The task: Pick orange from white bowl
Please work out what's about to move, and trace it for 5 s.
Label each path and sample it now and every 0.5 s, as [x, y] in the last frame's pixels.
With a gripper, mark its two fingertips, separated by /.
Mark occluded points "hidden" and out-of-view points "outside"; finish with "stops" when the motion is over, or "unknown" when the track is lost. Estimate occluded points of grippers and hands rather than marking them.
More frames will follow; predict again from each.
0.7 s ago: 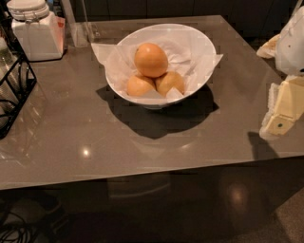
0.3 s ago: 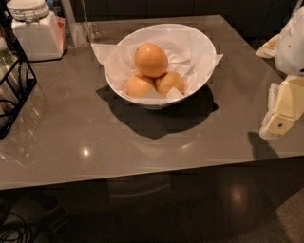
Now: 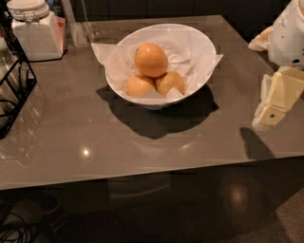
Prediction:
orange: [151, 60] [151, 60] [151, 60] [151, 60] [151, 60] [151, 60] [151, 60] [151, 61] [151, 61] [153, 60] [158, 73]
robot gripper: [257, 126]/[250, 47] [241, 113]/[233, 39] [224, 99]/[215, 31] [205, 90]/[194, 29] [181, 90]/[169, 37] [161, 88]/[149, 41] [154, 84]/[146, 42] [150, 77]/[146, 44] [149, 75]/[146, 45] [151, 75]/[148, 44] [156, 90]/[151, 55]

